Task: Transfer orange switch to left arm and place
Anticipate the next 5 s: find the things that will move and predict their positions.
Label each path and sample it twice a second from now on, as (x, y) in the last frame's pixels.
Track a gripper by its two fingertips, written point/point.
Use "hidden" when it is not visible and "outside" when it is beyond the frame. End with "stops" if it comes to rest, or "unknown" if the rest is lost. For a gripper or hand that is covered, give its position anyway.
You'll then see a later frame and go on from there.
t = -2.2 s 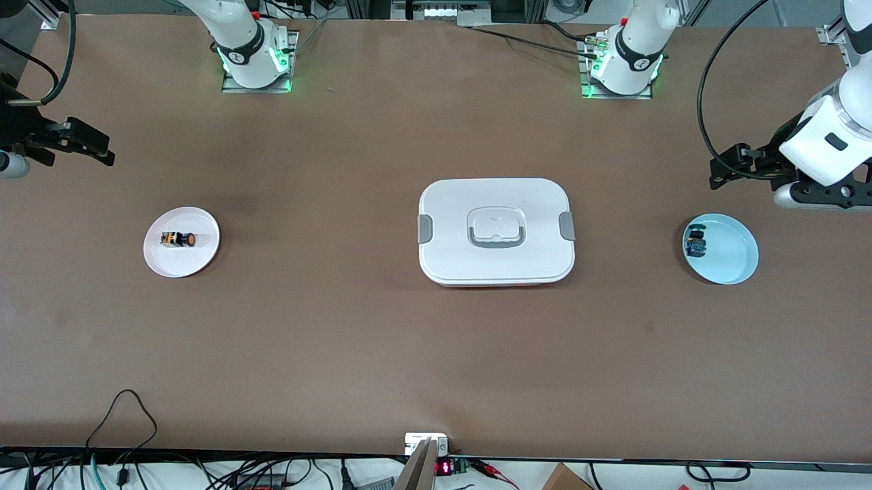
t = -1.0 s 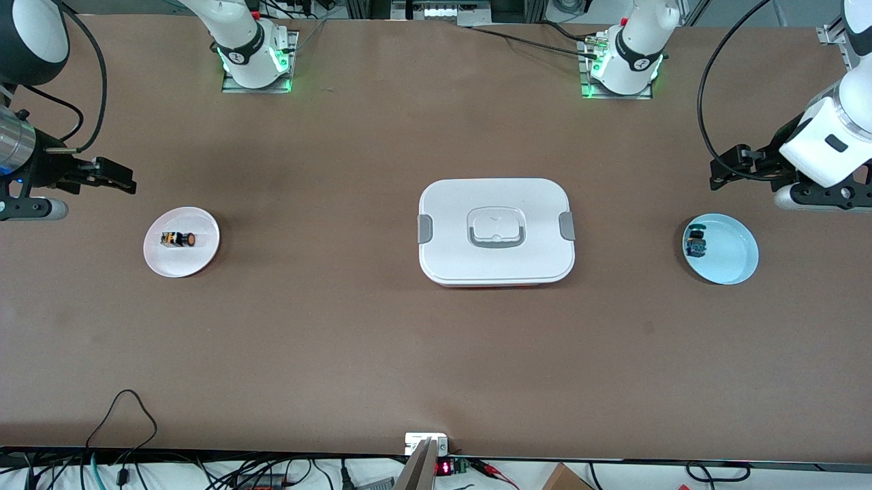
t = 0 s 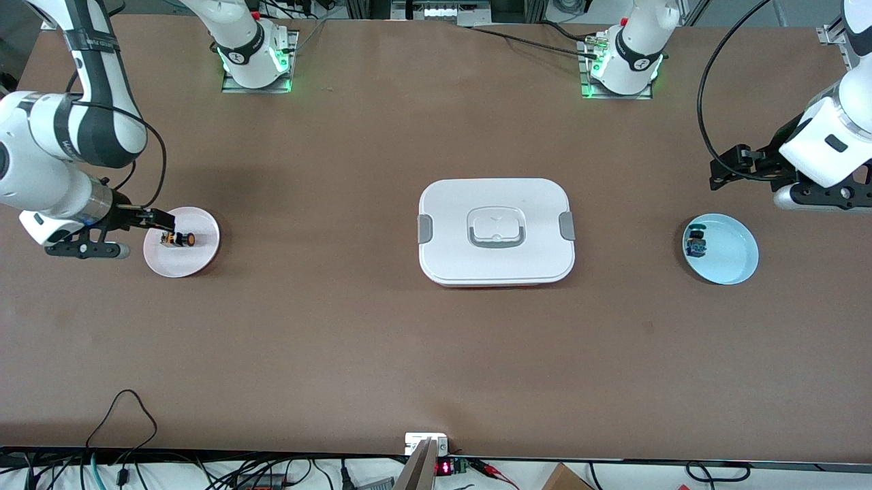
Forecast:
robot's left gripper: (713, 185)/(769, 187) (713, 185)/(769, 187) (707, 184)/(763, 187) (697, 189)/(749, 194) (685, 169)/(736, 174) (636, 166)/(657, 174) (640, 184)/(636, 185) (656, 189)/(632, 186) (661, 178)/(626, 191) (654, 176)/(622, 200) (668, 173)/(643, 195)
robot's right gripper: (129, 226)/(170, 228) (143, 228)/(183, 229) (141, 233)/(180, 235) (147, 235)/(184, 238) (150, 239)/(186, 241) (152, 240)/(188, 240) (155, 241)/(190, 241) (157, 242)/(192, 242) (162, 243)/(190, 243) (163, 244)/(190, 242) (160, 239)/(187, 236)

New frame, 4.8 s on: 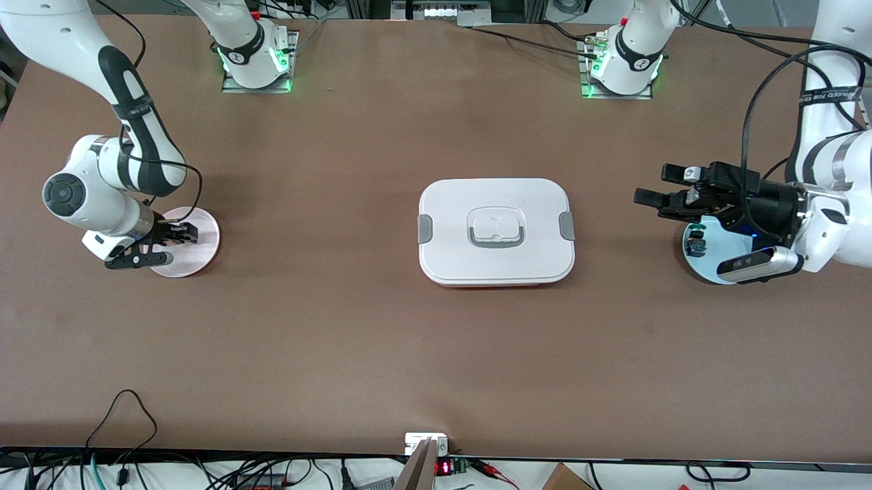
orange and black switch: (178, 235) (173, 228) (197, 224) (238, 204) (304, 189) (340, 181) (357, 171) (374, 161) stops
robot's left gripper: (660, 172)/(634, 194) (669, 182)/(644, 202) (623, 189)/(607, 202) (575, 198)/(566, 206) (477, 200)/(480, 196) (399, 186)/(415, 182) (407, 174)/(421, 167) (397, 161)/(413, 150) (396, 156)/(411, 141) (381, 156)/(396, 142) (380, 160)/(393, 147)
robot's right gripper: (165, 242)/(192, 240) (152, 238)/(180, 232) (166, 240)/(198, 225) (234, 218)/(262, 192) (302, 215)/(319, 176) (366, 189)/(373, 144) (384, 180)/(386, 134) stops

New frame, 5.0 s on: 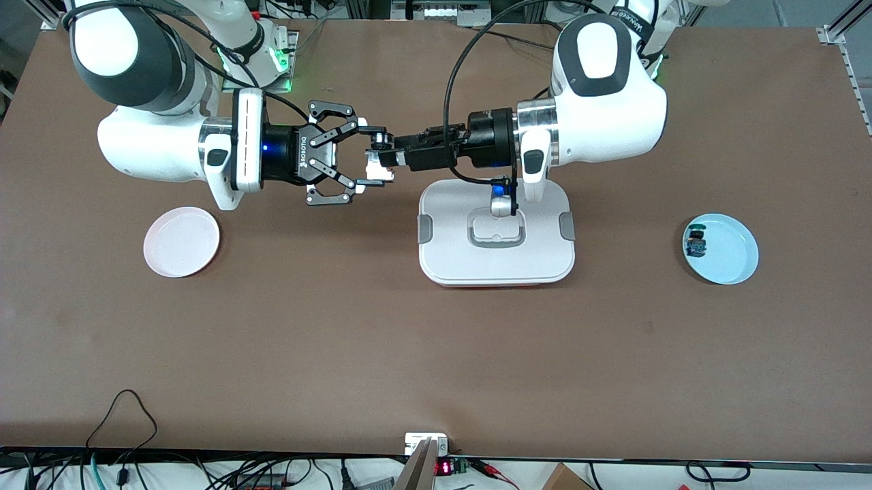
orange and black switch: (379, 158) (379, 158) (379, 158) (384, 164) (454, 181) (602, 205) (659, 225) (716, 244) (740, 254) stops
robot's left gripper: (380, 159)/(393, 146) (375, 170)/(387, 158) (374, 168)/(381, 162) (381, 170)/(387, 164) (449, 184)/(455, 179) (612, 207)/(621, 202) (706, 226)/(722, 224) (743, 255)/(759, 256) (733, 256)/(748, 257) (733, 259)/(748, 261) (743, 269)/(783, 275)
robot's right gripper: (384, 181)/(386, 134) (384, 181)/(386, 135) (382, 183)/(385, 136) (380, 187)/(383, 132) (376, 192)/(378, 131) (340, 222)/(347, 165) (285, 252)/(296, 201) (270, 247)/(281, 209) (246, 234)/(268, 212) (182, 228)/(218, 213) (106, 188)/(155, 183)

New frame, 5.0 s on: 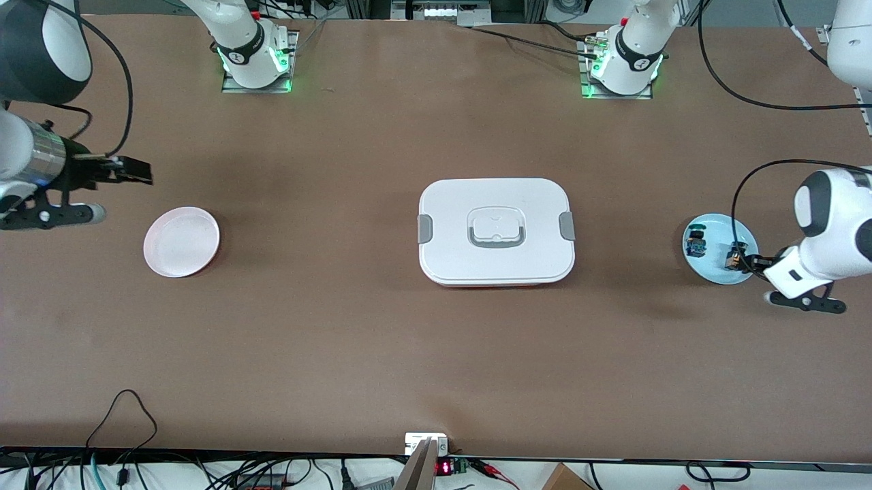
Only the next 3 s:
robot's left gripper: (746, 270)/(789, 276) (770, 263)/(824, 271) (769, 237)/(828, 248) (745, 194)/(799, 204) (745, 182)/(797, 185) (746, 183)/(798, 185) (751, 184)/(805, 185)
robot's right gripper: (97, 184)/(148, 180) (39, 163)/(97, 164) (50, 184)/(105, 186) (60, 169)/(114, 171) (58, 161)/(112, 163) stops

